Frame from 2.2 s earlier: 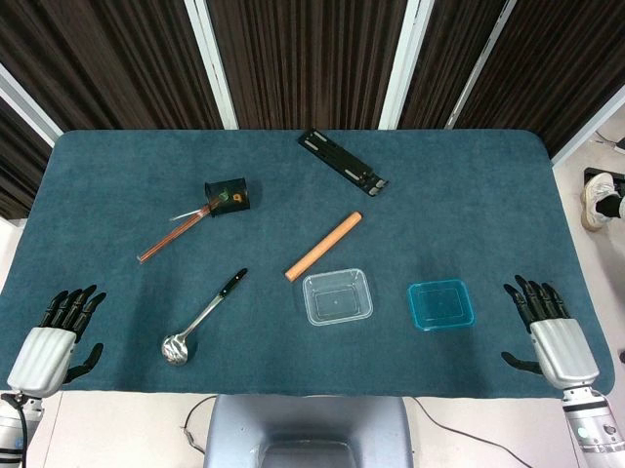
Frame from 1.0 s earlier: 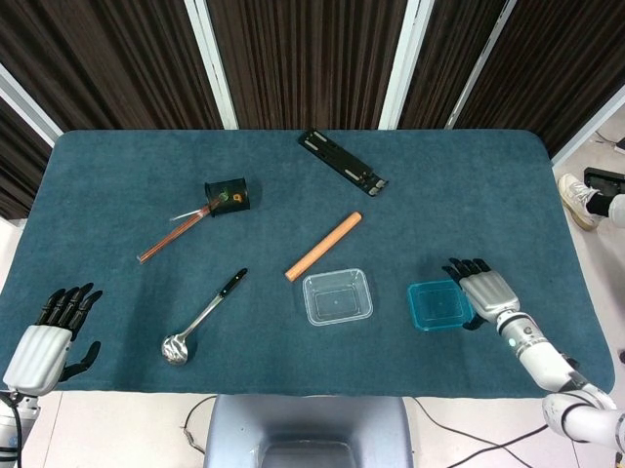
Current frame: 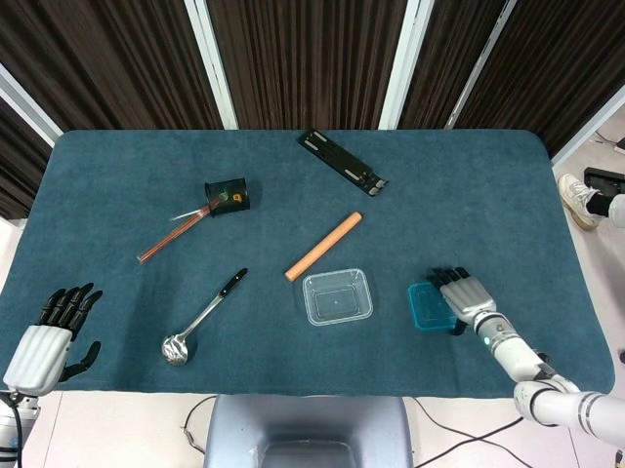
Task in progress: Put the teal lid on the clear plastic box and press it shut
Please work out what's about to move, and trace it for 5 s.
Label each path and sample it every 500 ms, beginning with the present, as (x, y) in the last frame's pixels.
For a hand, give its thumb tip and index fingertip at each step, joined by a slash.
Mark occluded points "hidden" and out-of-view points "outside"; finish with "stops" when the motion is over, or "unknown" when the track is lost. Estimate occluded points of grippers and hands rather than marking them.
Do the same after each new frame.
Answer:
teal plastic lid: (440, 304) (440, 305) (439, 304) (437, 300) (436, 295) (404, 287) (360, 285) (333, 299) stops
right robot hand: (452, 332)/(428, 277) (450, 332)/(428, 278) (449, 331)/(427, 276) (448, 327)/(425, 272) (445, 321)/(425, 267) (414, 314)/(392, 258) (373, 312)/(350, 254) (347, 325)/(322, 268) stops

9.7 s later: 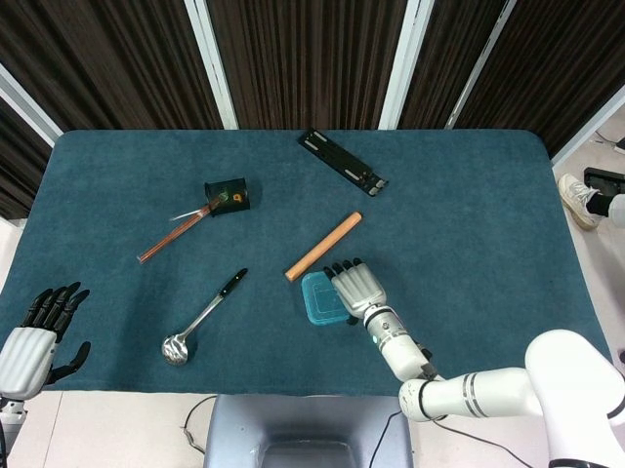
right robot hand: (349, 323)/(324, 268) (352, 322)/(326, 267) (353, 321)/(328, 264) (364, 320)/(337, 263) (372, 318)/(344, 261) (399, 316)/(377, 271) (401, 327)/(380, 286) (397, 335)/(377, 293) (396, 336)/(375, 293) (404, 334)/(382, 292) (406, 352)/(380, 313)

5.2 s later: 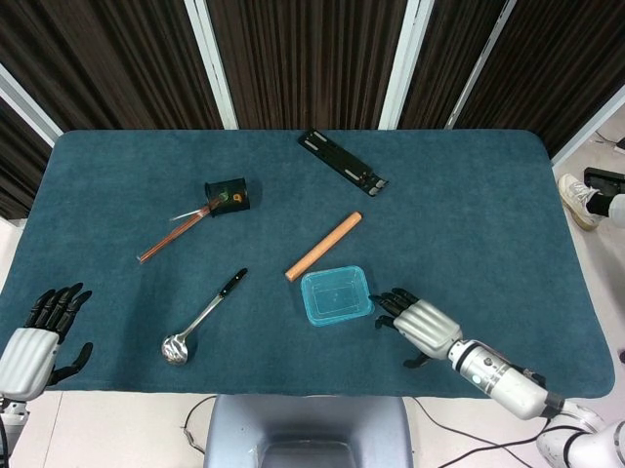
right robot hand: (405, 364)/(377, 326) (364, 367)/(334, 332) (349, 361)/(320, 326) (347, 358)/(318, 322) (358, 350)/(331, 313) (376, 314)/(356, 273) (373, 318)/(353, 279) (376, 320)/(357, 282) (378, 321)/(358, 283) (381, 320)/(362, 282) (381, 319)/(363, 280)

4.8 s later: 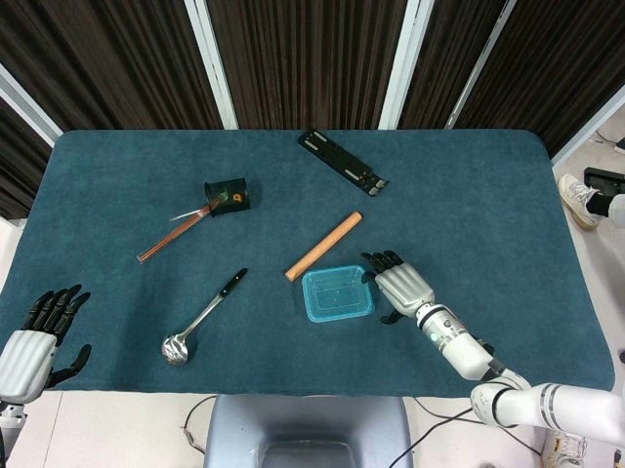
right robot hand: (382, 319)/(363, 281) (380, 318)/(362, 278) (372, 310)/(353, 267) (360, 312)/(340, 270) (358, 311)/(340, 272) (358, 307)/(342, 272) (358, 306)/(343, 271) (358, 307)/(343, 272) (358, 307)/(343, 271) (347, 309)/(329, 271) (336, 310)/(316, 271)

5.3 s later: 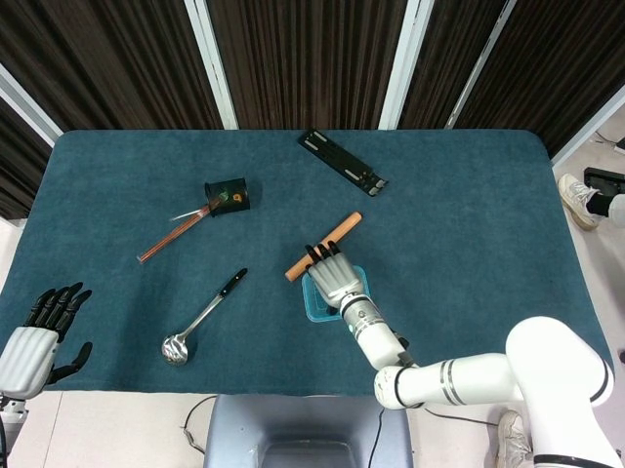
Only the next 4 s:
right robot hand: (329, 311)/(309, 271) (327, 311)/(307, 271) (326, 311)/(306, 271) (326, 311)/(306, 272) (326, 312)/(307, 272) (326, 312)/(309, 273) (341, 311)/(321, 265) (391, 309)/(372, 248) (495, 340)/(493, 271)

